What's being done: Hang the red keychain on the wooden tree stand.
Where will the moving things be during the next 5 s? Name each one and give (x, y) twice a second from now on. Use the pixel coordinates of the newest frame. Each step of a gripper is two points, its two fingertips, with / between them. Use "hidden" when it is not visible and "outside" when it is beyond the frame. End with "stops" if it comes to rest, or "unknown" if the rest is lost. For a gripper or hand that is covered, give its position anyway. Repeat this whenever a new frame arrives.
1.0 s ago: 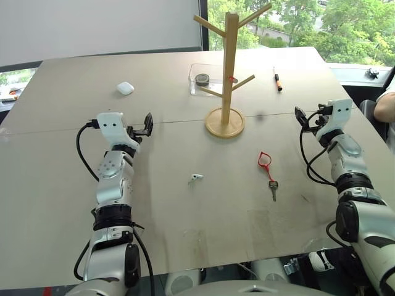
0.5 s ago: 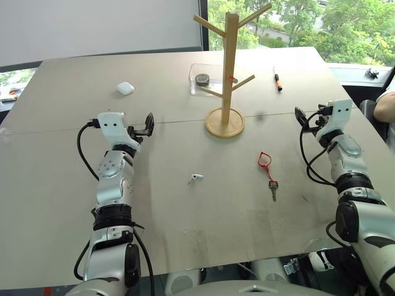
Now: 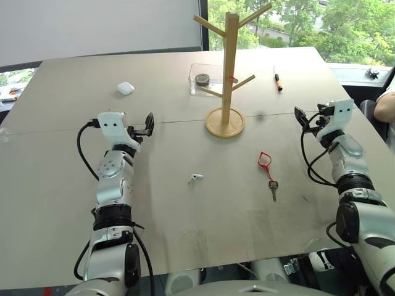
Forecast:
white earbud: (197, 176) (197, 176) (197, 176) (197, 176) (197, 176) (197, 176) (196, 172) (178, 142) hidden hidden (57, 155)
left gripper: (120, 113)/(151, 113) (133, 112)/(162, 112) (168, 136)/(190, 148) (179, 152)/(198, 170) (186, 157)/(203, 175) (192, 162)/(208, 181) (197, 168)/(201, 172) (178, 139)/(181, 141) (61, 141)/(64, 140) (49, 151)/(84, 127) (107, 153)/(135, 155)
right gripper: (295, 107)/(319, 104) (293, 191)/(298, 166) (288, 192)/(292, 164) (287, 190)/(291, 162) (286, 191)/(290, 163) (285, 192)/(288, 163) (285, 191)/(289, 163) (284, 186)/(289, 157) (282, 179)/(289, 152) (282, 178)/(289, 151) (272, 173)/(287, 152)

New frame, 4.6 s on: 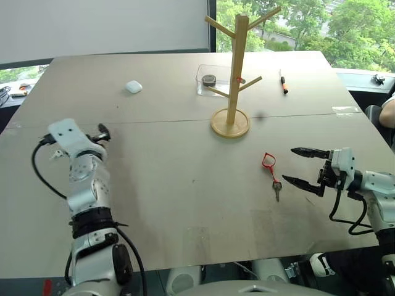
red keychain with key: (269, 175) (269, 175) (269, 175) (269, 175) (269, 175) (266, 175) (256, 131) (252, 87) (241, 80) (235, 93) (230, 96)
white earbud: (57, 155) (57, 155) (57, 155) (54, 157) (50, 160) stops
left gripper: (64, 138)/(100, 123) (118, 157)/(144, 163) (172, 176)/(188, 202) (188, 189)/(199, 221) (190, 190)/(202, 222) (194, 184)/(208, 215) (195, 151)/(214, 175) (188, 110)/(214, 124) (188, 105)/(214, 119) (191, 104)/(217, 119) (193, 102)/(219, 116)
right gripper: (282, 175)/(291, 150) (270, 172)/(286, 153) (258, 170)/(281, 156) (255, 172)/(279, 160) (255, 174)/(274, 163) (261, 169)/(265, 166) (255, 131)/(259, 128) (251, 87)/(254, 83) (241, 80)/(246, 77) (236, 91)/(240, 87) (232, 95)/(244, 85)

